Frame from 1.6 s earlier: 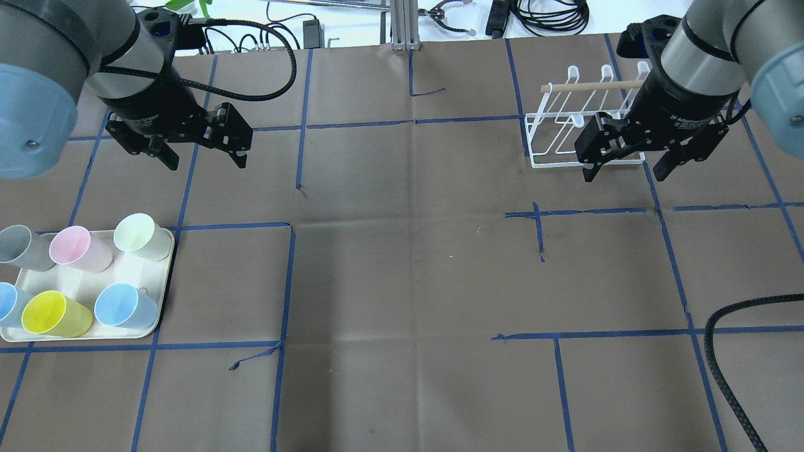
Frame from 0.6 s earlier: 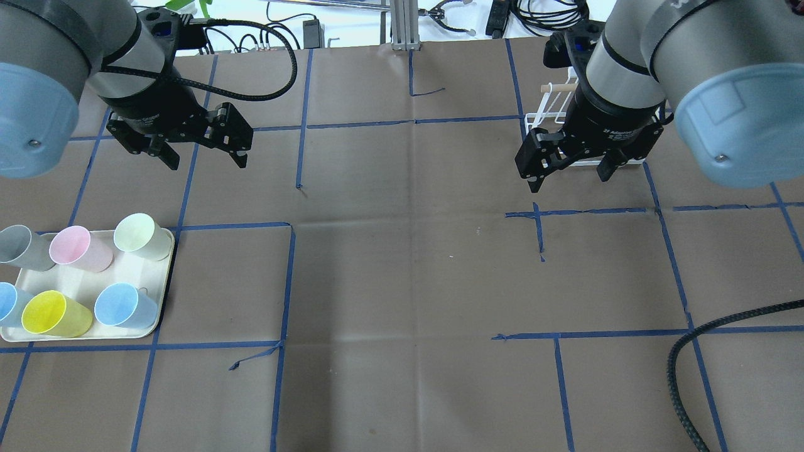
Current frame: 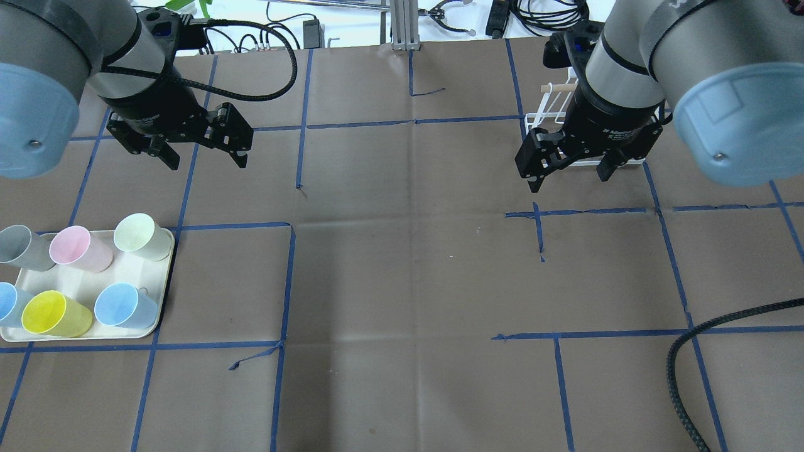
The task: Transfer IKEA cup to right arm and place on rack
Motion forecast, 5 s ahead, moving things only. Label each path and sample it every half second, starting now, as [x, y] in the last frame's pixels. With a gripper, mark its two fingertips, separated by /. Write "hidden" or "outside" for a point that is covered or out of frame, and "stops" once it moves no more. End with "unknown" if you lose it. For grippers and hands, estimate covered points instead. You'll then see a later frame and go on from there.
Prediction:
white plastic cup: [143, 237] [143, 237] [143, 237] [143, 237] [143, 237] [143, 237] [143, 237] [143, 238] [136, 232] [113, 209] [90, 185]
robot's left gripper: [181, 165]/[243, 163] [178, 164]/[240, 163] [155, 161]/[215, 163] [69, 178]/[125, 180] [78, 191]/[130, 191] [121, 219]/[168, 219] [137, 240]/[182, 239] [139, 242]/[183, 242] [144, 244]/[173, 244] [144, 242]/[146, 242] [110, 204]/[112, 204]
robot's right gripper: [533, 187]/[597, 178] [533, 189]/[596, 180] [531, 186]/[594, 178] [530, 178]/[592, 169] [536, 187]/[599, 178] [532, 186]/[594, 179] [531, 186]/[594, 179] [532, 186]/[595, 180] [529, 187]/[592, 180] [507, 186]/[567, 183] [493, 143]/[551, 144]

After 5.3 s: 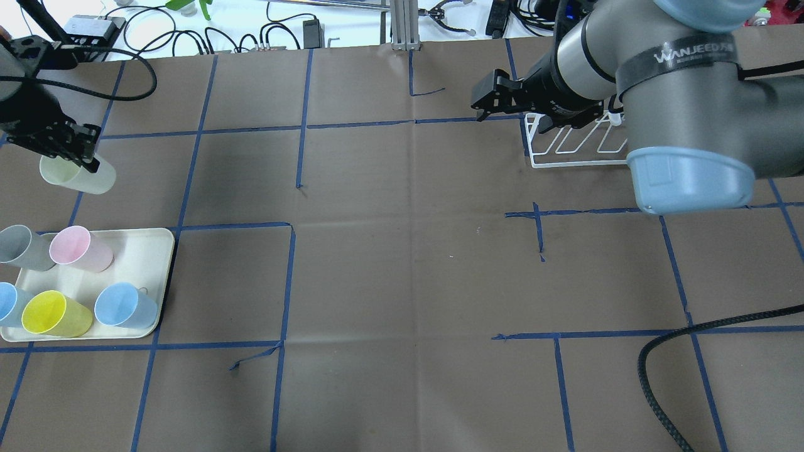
white plastic cup: [78, 172] [132, 130] [186, 87] [261, 83] [322, 91] [352, 99] [361, 107] stops
robot's left gripper: [94, 169]/[95, 169] [132, 108]/[133, 108] [190, 86]/[191, 86] [263, 96]/[264, 96] [332, 106]/[333, 106] [365, 123]/[366, 123] [370, 127]/[371, 128] stops
robot's right gripper: [480, 117]/[536, 129] [446, 95]/[492, 129] [433, 89]/[465, 136] [421, 105]/[443, 157] [405, 119]/[419, 175] [403, 125]/[416, 180] [399, 112]/[411, 166] [392, 91]/[405, 145] [380, 86]/[393, 138] [370, 82]/[384, 133] [368, 80]/[382, 131]

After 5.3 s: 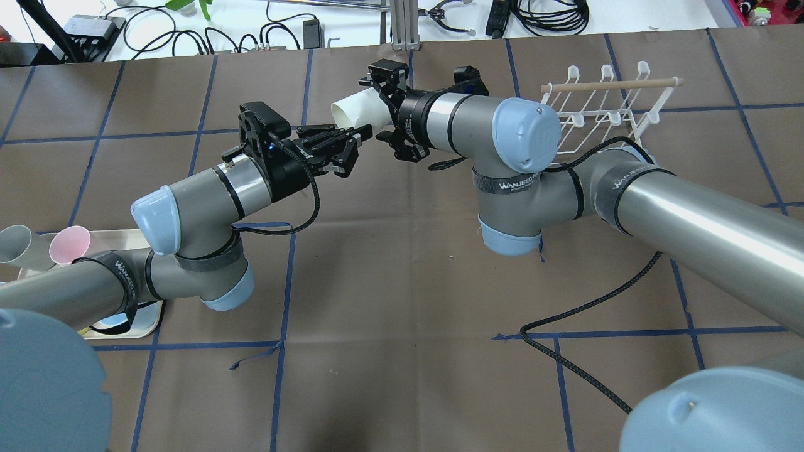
white plastic cup: [363, 109] [363, 110] [362, 109] [361, 109] [364, 105] [415, 94] [485, 64] [541, 36] [589, 12] [592, 22] [588, 37]
robot's left gripper: [370, 128]/[371, 128] [371, 128]/[372, 129] [370, 127]/[371, 128] [348, 117]/[375, 132] [301, 132]/[337, 148] [249, 127]/[288, 135] [216, 121]/[257, 114] [204, 132]/[253, 120] [163, 155]/[223, 139] [135, 179]/[201, 170] [106, 215]/[170, 212]
robot's right gripper: [365, 83]/[379, 133] [361, 88]/[375, 135] [359, 90]/[370, 127] [359, 87]/[370, 124] [363, 80]/[375, 117] [406, 72]/[425, 100] [466, 47]/[495, 64] [532, 25]/[570, 27] [570, 2]/outside [576, 18]/[616, 15] [571, 35]/[609, 33]

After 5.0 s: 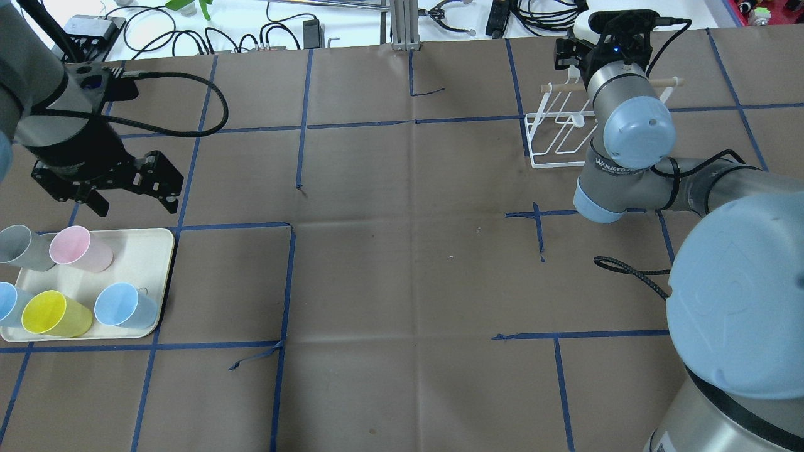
white plastic cup: [588, 36] [581, 43] [577, 48] [574, 56] [572, 72] [571, 87] [570, 89] hidden hidden [570, 89] [570, 89]
light blue plastic cup: [126, 306] [126, 306] [126, 306] [126, 306] [126, 306] [126, 306] [125, 309] [105, 307] [65, 259] [46, 186] [79, 125]
robot's left gripper: [109, 212]/[172, 209] [53, 265]/[113, 264] [56, 283]/[109, 282] [94, 290]/[142, 288] [114, 299]/[159, 297] [120, 301]/[161, 299] [137, 308]/[149, 307] [123, 306]/[125, 306] [85, 262]/[87, 262] [53, 180]/[55, 180] [92, 120]/[93, 120]
robot's right gripper: [571, 34]/[609, 33] [565, 38]/[602, 38] [560, 44]/[596, 43] [559, 48]/[595, 47] [554, 50]/[602, 49] [562, 19]/[614, 17] outside outside outside/[498, 4] outside/[465, 27] [418, 5]/[440, 53]

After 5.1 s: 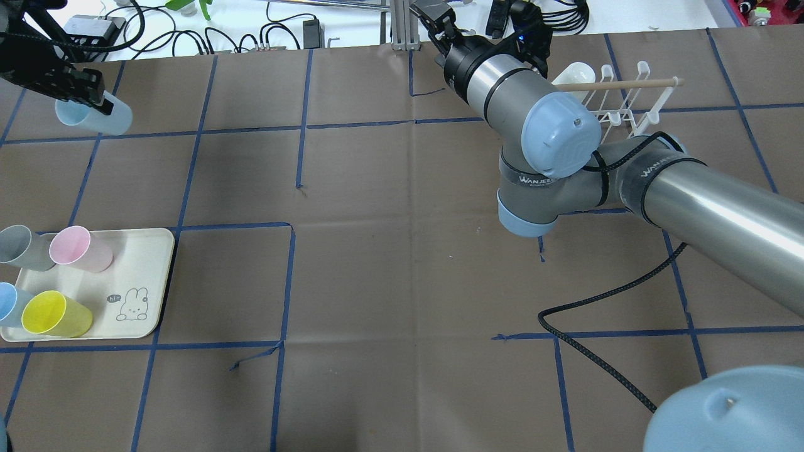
light blue plastic cup: [94, 113] [167, 83] [224, 78] [261, 81] [298, 83] [335, 86] stops
robot's left gripper: [108, 110]/[109, 110] [175, 82]/[176, 83] [234, 90]/[235, 90] [317, 107]/[318, 108] [350, 106]/[351, 107] stops
robot's right gripper: [417, 8]/[438, 55] [407, 30]/[429, 76] [403, 36]/[424, 82] [403, 37]/[421, 85] [400, 41]/[417, 90] [393, 52]/[405, 102] [379, 59]/[391, 108] [365, 53]/[377, 103] [356, 49]/[368, 100] [346, 52]/[358, 103] [343, 54]/[354, 100]

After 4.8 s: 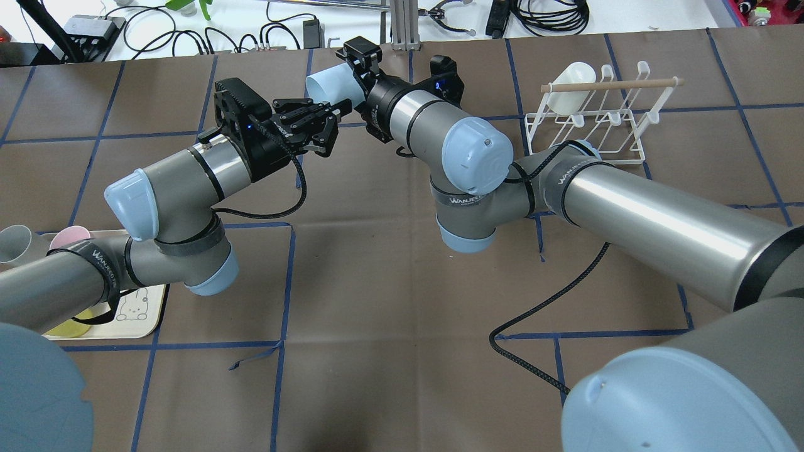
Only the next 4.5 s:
light blue plastic cup: [338, 85] [337, 84] [337, 85] [352, 76] [383, 61] [452, 40] [528, 24] [609, 12] [657, 18] [674, 25]
robot's left gripper: [349, 102]/[350, 103] [348, 101]/[350, 102] [332, 92]/[354, 106] [300, 90]/[337, 112] [225, 112]/[264, 126] [201, 109]/[239, 113] [193, 98]/[236, 90] [196, 120]/[248, 106] [162, 135]/[224, 125] [171, 141]/[235, 136]
robot's right gripper: [343, 53]/[355, 102] [342, 58]/[351, 95] [342, 58]/[351, 95] [344, 56]/[354, 92] [388, 30]/[400, 64] [448, 11]/[472, 33] outside/[549, 3] outside outside [662, 7]/[701, 5]

